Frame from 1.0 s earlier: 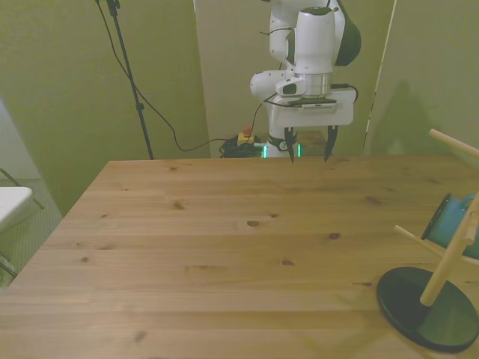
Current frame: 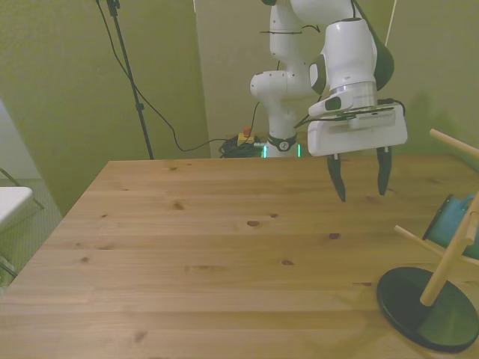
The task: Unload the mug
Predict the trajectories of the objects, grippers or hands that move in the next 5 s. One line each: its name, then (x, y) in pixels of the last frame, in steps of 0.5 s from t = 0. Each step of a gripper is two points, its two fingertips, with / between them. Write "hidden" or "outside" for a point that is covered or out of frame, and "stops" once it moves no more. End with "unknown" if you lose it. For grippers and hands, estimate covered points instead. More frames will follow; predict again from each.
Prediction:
blue enamel mug: (458, 226) (458, 226) (458, 226) (458, 226) (458, 226) (458, 226) (455, 224) (454, 221) (461, 210) (470, 198) (476, 188)
gripper: (347, 197)/(383, 191) (396, 203)/(435, 192) (424, 213)/(460, 200) (447, 225)/outside (449, 229)/outside (456, 224)/(477, 214) (465, 218)/(471, 214) (468, 215)/(468, 215) (475, 205)/(475, 205) outside outside

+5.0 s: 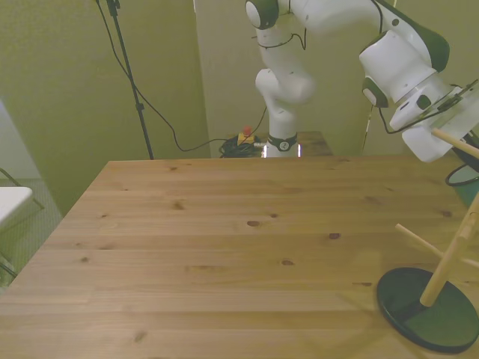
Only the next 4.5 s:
blue enamel mug: (476, 188) (406, 194) (294, 198) (257, 178) (256, 194) (265, 196) (267, 206) (267, 217) (268, 224) (268, 224)
gripper: outside (422, 184)/(422, 184) (313, 197)/(313, 197) (269, 171)/(269, 171) (275, 193)/(275, 193) (281, 192)/(281, 192) (295, 211)/(295, 211) (287, 222)/(287, 222) (288, 225)/(288, 225) (287, 225)/(291, 225)

